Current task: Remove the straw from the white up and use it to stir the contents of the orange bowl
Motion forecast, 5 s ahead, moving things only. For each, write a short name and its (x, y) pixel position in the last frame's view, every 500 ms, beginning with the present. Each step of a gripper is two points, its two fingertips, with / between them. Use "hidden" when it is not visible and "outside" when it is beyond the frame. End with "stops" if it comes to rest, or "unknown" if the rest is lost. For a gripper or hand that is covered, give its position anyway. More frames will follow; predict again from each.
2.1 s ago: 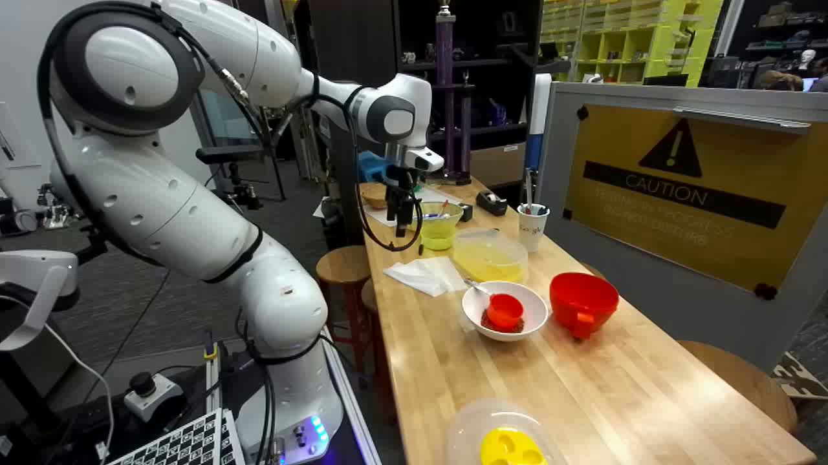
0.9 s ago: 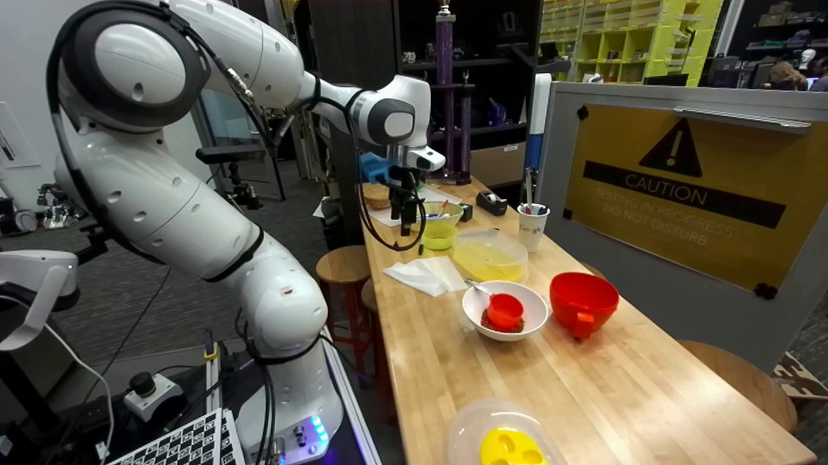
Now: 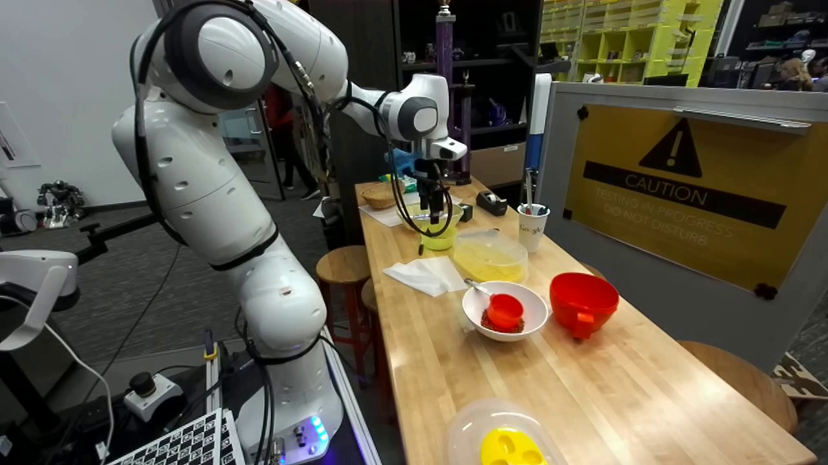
gripper: (434, 223)/(424, 210) (452, 208)/(443, 195) (471, 199)/(462, 185) (479, 193)/(470, 179) (484, 182)/(475, 168) (485, 182)/(476, 168) (486, 182)/(476, 168) (494, 179)/(484, 164) (507, 176)/(497, 161) (513, 174)/(503, 160) (509, 182)/(499, 168)

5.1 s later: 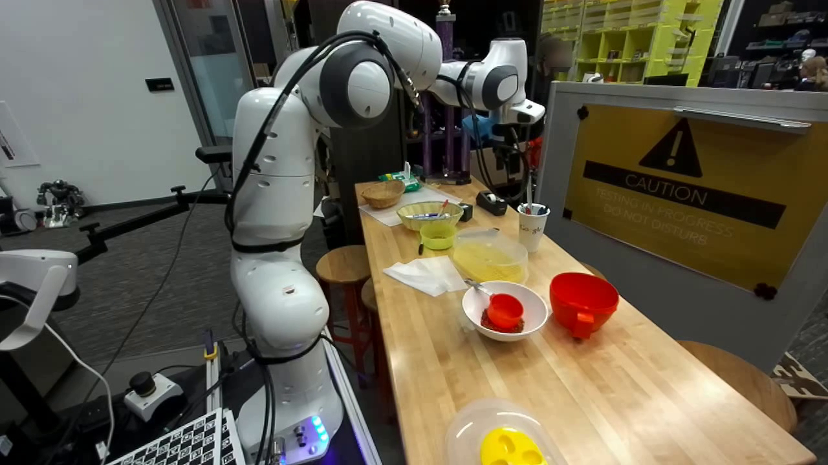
translucent white straw: (529, 208) (529, 208) (529, 208) (529, 208) (529, 208) (531, 206) (533, 201) (537, 177) (541, 177) (546, 178) (551, 180)
gripper: (510, 183)/(500, 170) (524, 182)/(513, 168) (530, 179)/(519, 166) (532, 183)/(522, 171) (530, 181)/(527, 176) (532, 179)/(531, 178) (534, 174)/(534, 173) (537, 155)/(537, 154) (541, 131)/(541, 131) (547, 127)/(546, 126) (552, 143)/(552, 143)

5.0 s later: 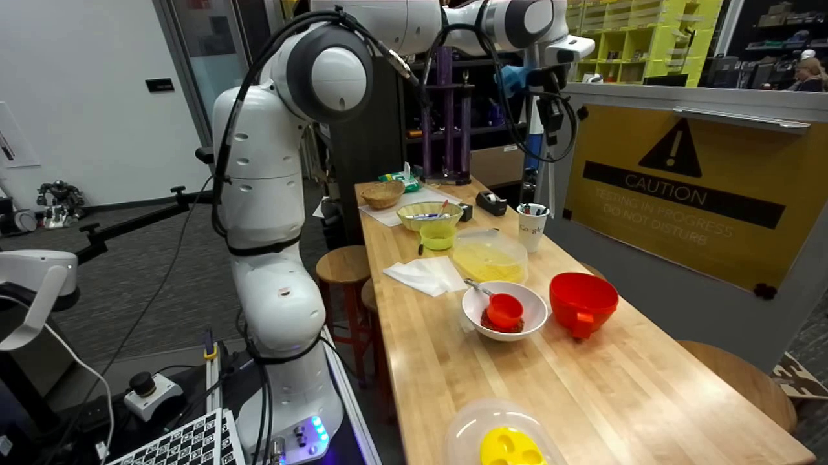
translucent white straw: (551, 180) (524, 185) (497, 191) (473, 197) (491, 208) (506, 215) (521, 220) (539, 223) (560, 231) (575, 233) (582, 232)
gripper: (552, 143)/(552, 143) (516, 156)/(517, 155) (469, 161)/(470, 160) (478, 167)/(478, 166) (497, 178)/(497, 177) (512, 184)/(512, 183) (528, 187)/(529, 187) (548, 189)/(549, 189) (569, 198)/(570, 198) (587, 201)/(588, 200) (592, 194)/(593, 194)

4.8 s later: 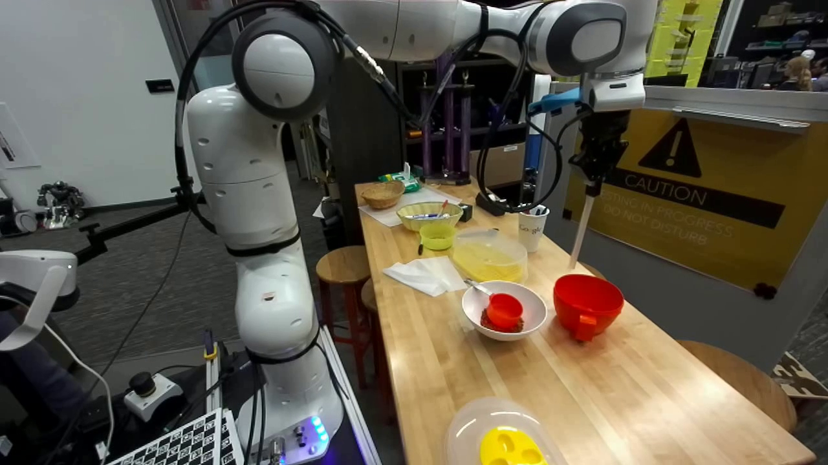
translucent white straw: (582, 230) (582, 235) (586, 247) (587, 256) (593, 262) (600, 266) (606, 272) (612, 280) (598, 262) (583, 243) (573, 255)
gripper: (592, 194)/(593, 194) (593, 199)/(594, 198) (600, 210)/(601, 210) (602, 220)/(603, 219) (600, 228)/(601, 227) (606, 229)/(607, 229) (623, 239)/(624, 239) (627, 248)/(628, 247) (611, 230)/(612, 230) (593, 205)/(594, 205) (583, 218)/(584, 217)

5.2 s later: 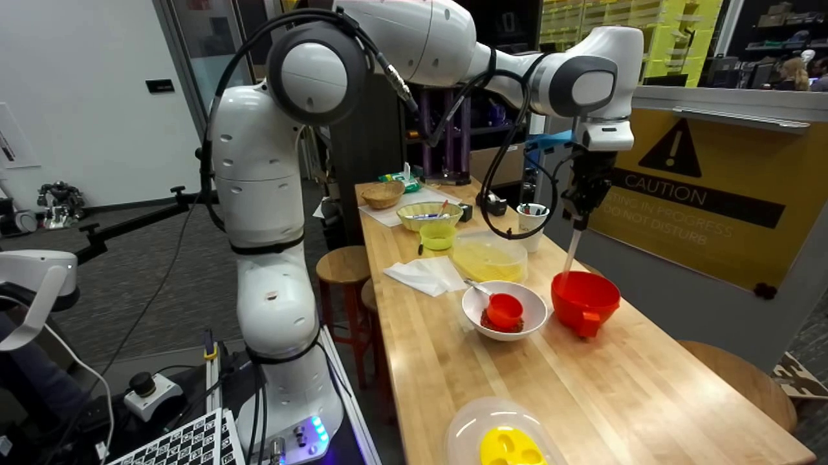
translucent white straw: (569, 261) (566, 275) (566, 276) (574, 274) (579, 268) (584, 262) (596, 275) (599, 281) (583, 282) (560, 272) (546, 258)
orange-red bowl with handle: (585, 302) (580, 302) (578, 303) (579, 304) (580, 304) (581, 304) (583, 305) (585, 307) (585, 307) (574, 303) (561, 294)
gripper: (580, 228)/(581, 227) (576, 246)/(577, 246) (578, 246)/(579, 246) (590, 244)/(591, 244) (595, 232)/(596, 231) (596, 229)/(597, 228) (613, 242)/(614, 241) (623, 251)/(624, 251) (604, 253)/(605, 253) (572, 243)/(573, 242) (555, 220)/(556, 220)

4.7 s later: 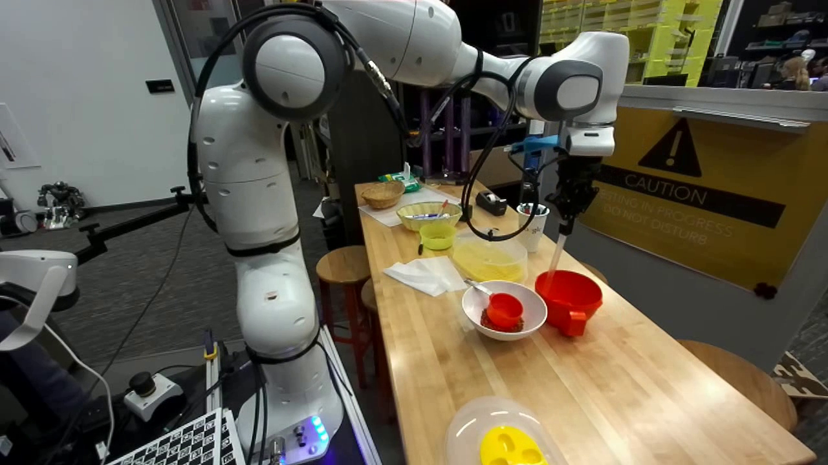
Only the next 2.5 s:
translucent white straw: (552, 266) (543, 254) (547, 255) (584, 271) stops
orange-red bowl with handle: (568, 301) (557, 291) stops
gripper: (565, 234)/(566, 233) (553, 219)/(554, 218) (554, 221)/(555, 220) (553, 220)/(566, 214) (551, 203)/(576, 190) (549, 198)/(574, 184)

